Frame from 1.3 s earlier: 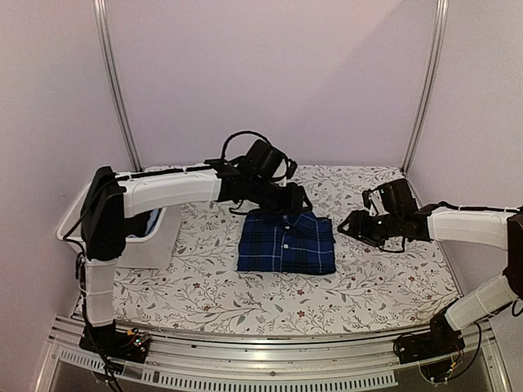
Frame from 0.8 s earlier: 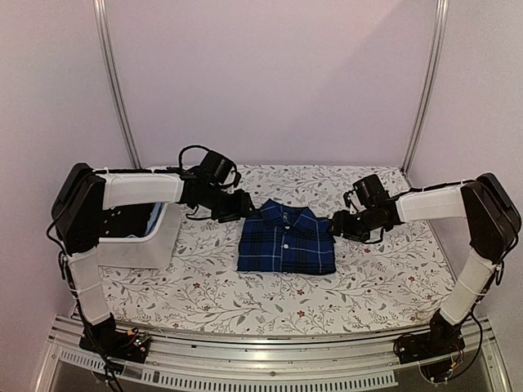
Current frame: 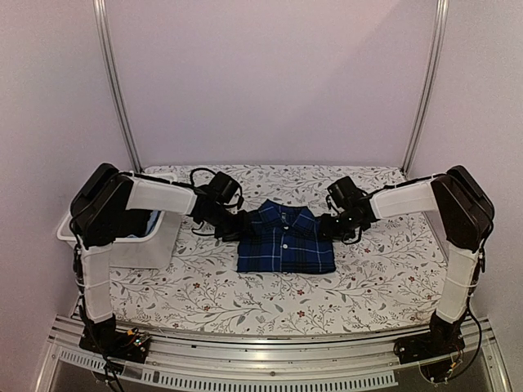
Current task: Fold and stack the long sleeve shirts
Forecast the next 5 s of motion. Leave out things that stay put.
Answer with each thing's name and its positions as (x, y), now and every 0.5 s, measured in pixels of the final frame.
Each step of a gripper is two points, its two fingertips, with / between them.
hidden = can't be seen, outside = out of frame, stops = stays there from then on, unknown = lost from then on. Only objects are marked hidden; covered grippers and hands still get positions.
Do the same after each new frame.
folded blue plaid shirt: (287, 241) (287, 234) (297, 242) (301, 247) (302, 247) (302, 248) (302, 248) (305, 248) (326, 247) (356, 250) (373, 255)
robot's left gripper: (244, 239)/(255, 236) (250, 226)/(250, 226) (246, 237)/(260, 233) (257, 222)/(262, 221) (275, 245)/(279, 244) (275, 246)/(280, 245) (254, 232)/(260, 231) (243, 234)/(248, 233) (243, 234)/(248, 233) (245, 234)/(250, 233) (247, 233)/(252, 232)
robot's right gripper: (319, 236)/(328, 236) (316, 231)/(317, 231) (336, 232)/(344, 233) (331, 222)/(347, 223) (293, 250)/(309, 249) (302, 263)/(318, 264) (280, 232)/(296, 233) (278, 248)/(293, 249) (304, 243)/(317, 247) (345, 246)/(358, 254) (355, 236)/(368, 245)

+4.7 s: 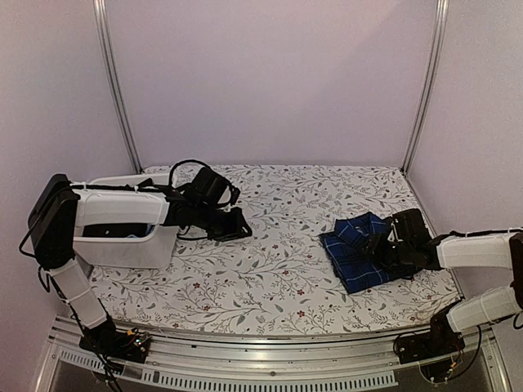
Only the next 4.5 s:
folded blue plaid shirt: (369, 252) (373, 255) (373, 255) (379, 257) (394, 266) (405, 273) stops
robot's left gripper: (246, 234)/(251, 233) (248, 232)/(253, 231) (249, 230)/(254, 228) (249, 230)/(254, 228) (250, 228)/(255, 227) (252, 226)/(257, 225) (247, 214)/(260, 211) (228, 173)/(255, 167) (208, 166)/(235, 164) (202, 166)/(230, 165)
robot's right gripper: (361, 248)/(372, 258) (337, 223)/(350, 229) (308, 217)/(320, 217) (322, 227)/(333, 230) (351, 230)/(362, 237) (361, 234)/(371, 242) (343, 201)/(362, 211) (339, 158)/(362, 166) (362, 141)/(386, 151) (366, 142)/(393, 153)

